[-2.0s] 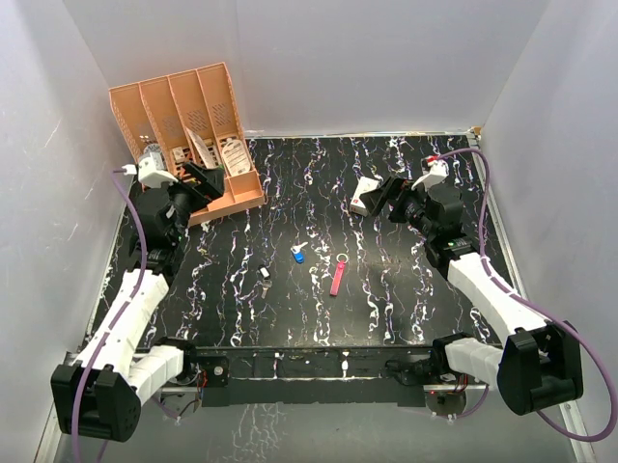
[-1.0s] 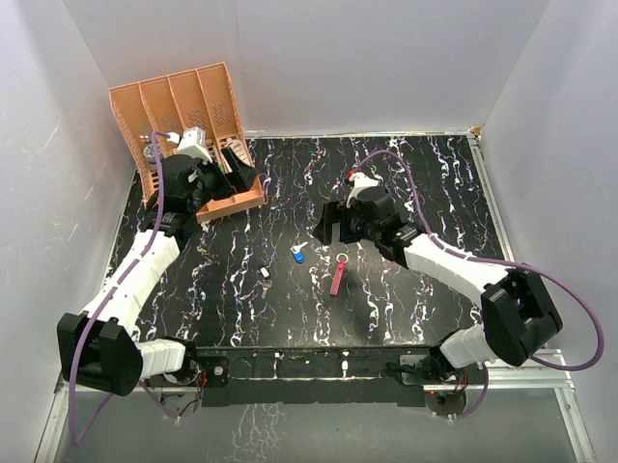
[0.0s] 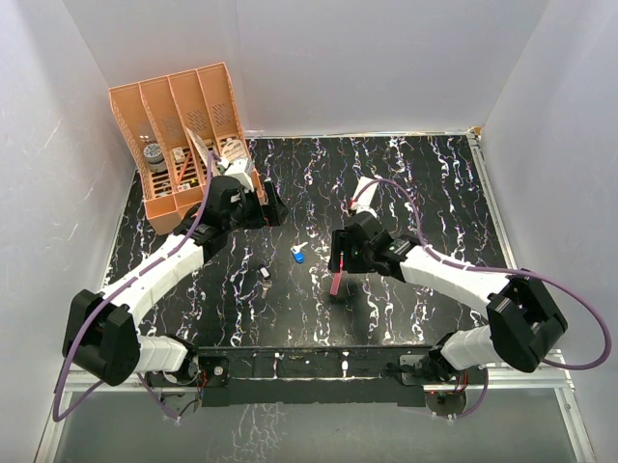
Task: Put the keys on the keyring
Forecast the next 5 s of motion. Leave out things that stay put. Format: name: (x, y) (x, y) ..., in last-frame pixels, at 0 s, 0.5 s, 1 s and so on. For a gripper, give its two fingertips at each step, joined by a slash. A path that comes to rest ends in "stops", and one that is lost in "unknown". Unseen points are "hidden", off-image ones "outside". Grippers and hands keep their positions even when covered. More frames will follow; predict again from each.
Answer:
pink strap keyring: (339, 275) (339, 275) (338, 275) (336, 275) (336, 274) (336, 274) (336, 274) (336, 271) (320, 240) (317, 220) (318, 216)
robot's right gripper: (330, 266)/(349, 267) (329, 279)/(345, 279) (331, 283)/(341, 283) (335, 274)/(336, 274) (322, 254)/(336, 252) (333, 280)/(348, 277) (332, 287)/(345, 284) (337, 287)/(340, 286) (324, 245)/(327, 245) (322, 224)/(324, 224) (324, 221)/(327, 220)

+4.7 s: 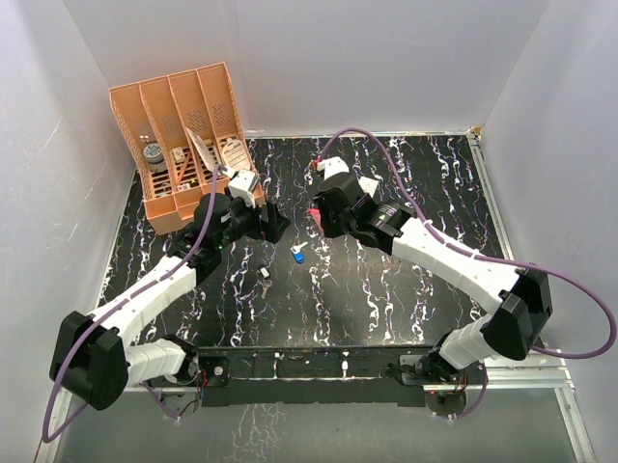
robot's left gripper: (263, 210)/(290, 220) (276, 211)/(297, 222) (283, 208)/(303, 222) (293, 208)/(309, 220) (301, 209)/(304, 211) (301, 208)/(304, 210) (300, 207)/(308, 215) (301, 205)/(312, 220) (300, 192)/(311, 208) (306, 195)/(315, 211) (309, 196)/(317, 211)
robot's right gripper: (322, 223)/(325, 222) (326, 219)/(328, 218) (324, 219)/(327, 219) (322, 220)/(324, 219) (322, 220)/(324, 219) (323, 219)/(325, 218) (323, 219)/(325, 218) (319, 211)/(320, 211) (319, 214)/(321, 213) stops

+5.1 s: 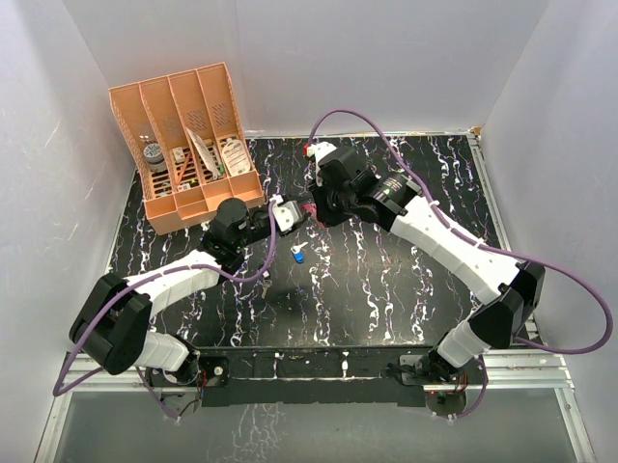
pink strap keyring: (312, 211) (311, 204) (300, 185) (267, 174) (257, 169) (264, 168) (267, 168) stops
robot's left gripper: (311, 199)/(316, 209) (315, 207)/(316, 209) (297, 188)/(298, 189) (268, 173)/(270, 173) (274, 175)/(275, 175) (281, 175)/(282, 175) (283, 173)/(284, 173) stops
robot's right gripper: (318, 218)/(320, 217) (315, 216)/(322, 212) (334, 173)/(353, 169) (312, 195)/(325, 193) (293, 182)/(303, 180) (289, 189)/(297, 188) (288, 189)/(294, 188) (287, 188)/(291, 188) stops

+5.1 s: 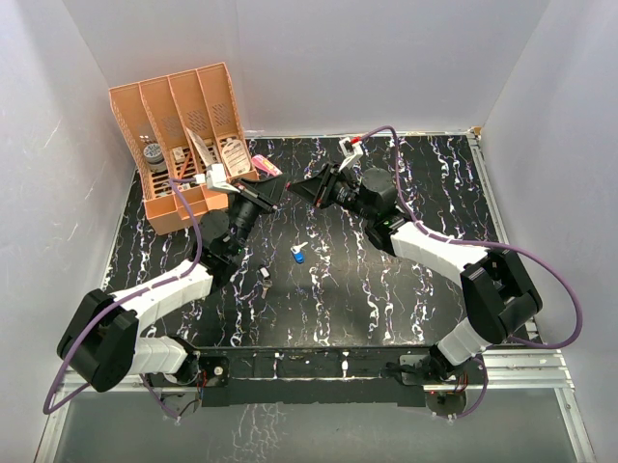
pink strap keyring: (270, 168) (256, 176) (228, 187) (229, 189) (227, 189) (222, 189) (219, 191) (217, 193) stops
robot's left gripper: (286, 173)/(287, 173) (273, 178)/(273, 178) (244, 183)/(244, 183) (245, 186)/(245, 185) (246, 189)/(247, 188) (239, 185)/(239, 184) (235, 187)/(235, 186) stops
robot's right gripper: (289, 186)/(291, 185) (297, 183)/(302, 182) (310, 209)/(322, 205) (311, 218)/(324, 214) (290, 267)/(301, 261) (274, 280)/(281, 273) (263, 278)/(270, 272) (261, 277)/(268, 272) (260, 278)/(267, 273) (259, 278)/(266, 274) (264, 277)/(268, 274)

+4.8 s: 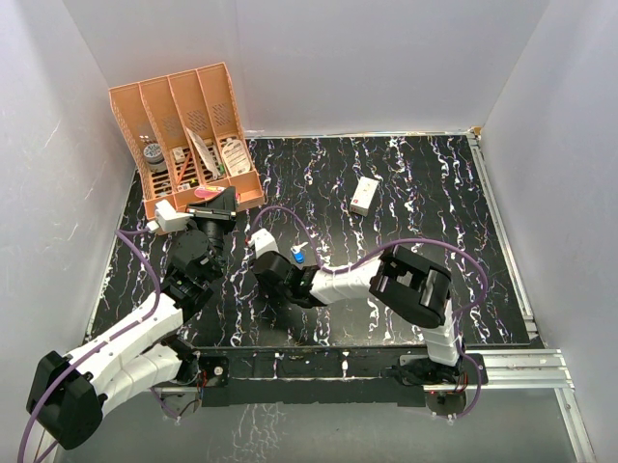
pink strap keyring: (213, 193) (212, 192) (211, 192) (223, 185) (235, 179) (240, 178) (237, 178) (236, 180) stops
key with black tag: hidden hidden (282, 266) (298, 241) (303, 227) (305, 239) (320, 256) (331, 272) stops
robot's left gripper: (230, 187)/(231, 186) (229, 187)/(230, 186) (229, 186)/(229, 185) (239, 182)/(240, 181) (251, 177)/(252, 177) (256, 177)/(256, 176) (250, 172)/(250, 171) (251, 174)/(252, 174) (250, 180)/(250, 179) stops
robot's right gripper: (262, 277)/(267, 274) (269, 275)/(270, 275) (279, 258)/(280, 257) (301, 225)/(302, 225) (300, 216)/(300, 215) (300, 227)/(300, 227) (320, 245)/(320, 245) (327, 259)/(328, 259) (326, 253)/(334, 252) (331, 261)/(339, 260) (330, 271)/(337, 270)

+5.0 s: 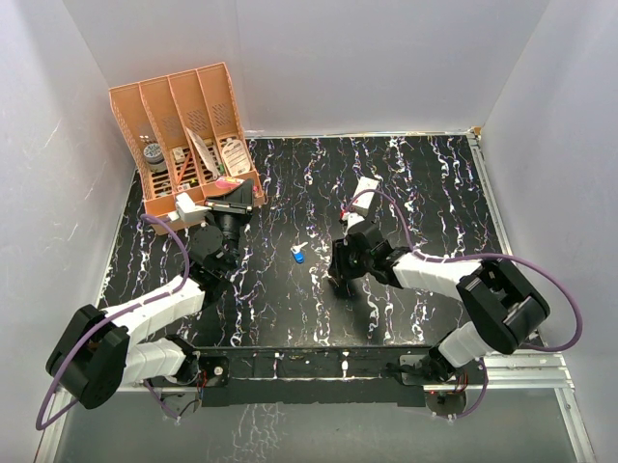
pink strap keyring: (235, 183) (235, 183) (235, 183) (240, 182) (246, 180) (252, 178) (256, 174) (260, 171) (263, 169) stops
key with black tag: (334, 273) (334, 273) (334, 274) (329, 263) (323, 252) (313, 239) (294, 222) (283, 207) (284, 200) (285, 197) (286, 194)
robot's left gripper: (249, 180)/(250, 179) (249, 179)/(249, 178) (248, 179)/(248, 178) (249, 179)/(249, 179) (259, 180)/(259, 179) (268, 176)/(269, 175) (273, 173)/(273, 172) (275, 169)/(275, 168) (278, 170)/(278, 169) (280, 171)/(281, 170) (283, 172)/(283, 172)
robot's right gripper: (330, 272)/(337, 271) (328, 272)/(334, 271) (331, 272)/(331, 272) (334, 260)/(334, 260) (336, 243)/(337, 243) (315, 229)/(316, 229) (295, 221)/(296, 221) (286, 201)/(286, 201) (290, 192)/(290, 191) (288, 187)/(288, 187) (288, 184)/(288, 184)

